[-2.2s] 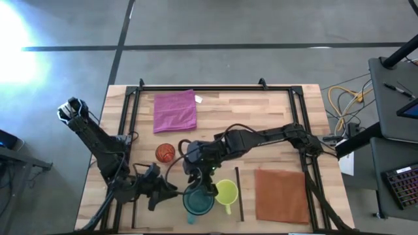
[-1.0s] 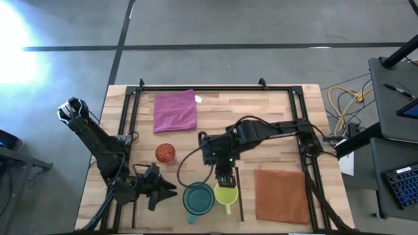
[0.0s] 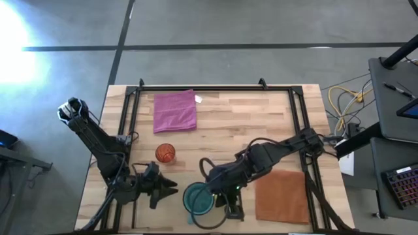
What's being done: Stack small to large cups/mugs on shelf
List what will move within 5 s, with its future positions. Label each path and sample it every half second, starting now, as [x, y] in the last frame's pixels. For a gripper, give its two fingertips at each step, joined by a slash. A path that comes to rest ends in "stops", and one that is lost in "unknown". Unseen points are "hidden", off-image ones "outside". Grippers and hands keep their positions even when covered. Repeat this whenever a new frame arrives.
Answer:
teal mug: [198, 200] [198, 200] [195, 199] [191, 195] stops
robot's right gripper: [217, 207]/[217, 207] [214, 210]/[214, 210] [210, 208]/[210, 208] [206, 201]/[206, 201] [207, 196]/[207, 196] [225, 172]/[225, 172] [230, 178]/[230, 178] [229, 176]/[229, 176] [209, 169]/[209, 169] [202, 176]/[202, 176] [202, 177]/[202, 177]

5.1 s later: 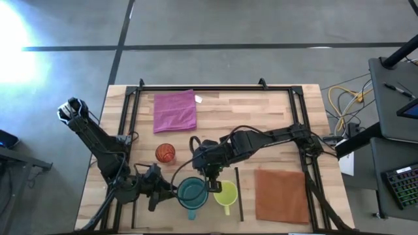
robot's left gripper: [177, 190]/[177, 195] [167, 160]/[167, 165] [155, 136]/[156, 141] [145, 120]/[145, 128] [126, 101]/[126, 108] [139, 125]/[141, 130] [148, 146]/[148, 152] [157, 142]/[158, 148] [155, 140]/[156, 146] [163, 137]/[164, 143] [165, 141]/[165, 147]
robot's right gripper: [200, 173]/[200, 173] [198, 162]/[198, 160] [194, 152]/[196, 146] [182, 135]/[185, 130] [181, 134]/[185, 130] [180, 129]/[184, 125] [184, 124]/[189, 120] [186, 127]/[190, 123] [189, 130]/[193, 125] stops

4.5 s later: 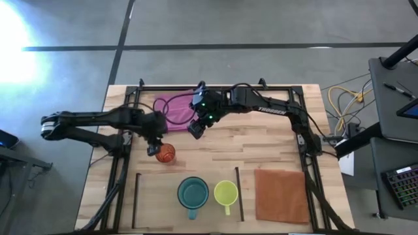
red ribbed glass: [165, 154] [162, 151] [160, 148] [156, 148] [151, 162] [155, 186] [155, 197] stops
robot's left gripper: [163, 137]/[164, 143] [165, 141]/[165, 147] [167, 144]/[167, 144] [155, 136]/[155, 136] [152, 154]/[152, 154] [154, 177]/[154, 177] [155, 188]/[155, 188] [152, 188]/[152, 189] [152, 188]/[154, 192] [152, 175]/[153, 178] [154, 152]/[153, 157]
robot's right gripper: [189, 131]/[193, 126] [189, 131]/[193, 126] [192, 132]/[196, 127] [197, 133]/[201, 128] [200, 136]/[203, 131] [209, 146]/[213, 140] [213, 160]/[216, 152] [213, 160]/[216, 153] [213, 160]/[216, 152] [213, 158]/[216, 150] [237, 130]/[236, 121]

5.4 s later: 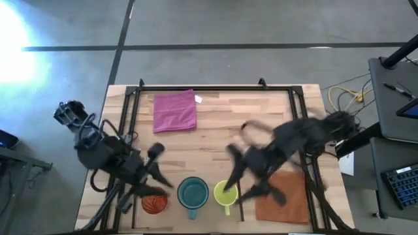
robot's left gripper: [172, 185]/[170, 190] [149, 145]/[147, 149] [137, 126]/[136, 129] [143, 122]/[142, 125] [118, 101]/[118, 105] [124, 116]/[122, 119] [137, 139]/[134, 142] [151, 142]/[150, 144] [157, 143]/[156, 145] stops
robot's right gripper: [234, 200]/[225, 189] [231, 146]/[225, 137] [256, 127]/[252, 120] [267, 120]/[265, 113] [272, 121]/[269, 114] [272, 130]/[267, 123] [269, 136]/[264, 129] [262, 139]/[259, 132] [264, 138]/[261, 131] [269, 130]/[265, 124] [272, 126]/[270, 120]

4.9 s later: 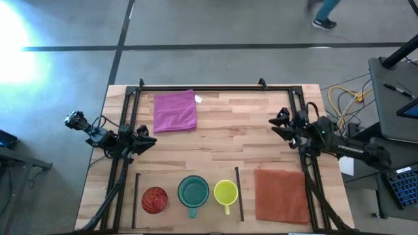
robot's right gripper: [271, 127]/[269, 121] [269, 127]/[267, 121] [264, 130]/[264, 125] stops

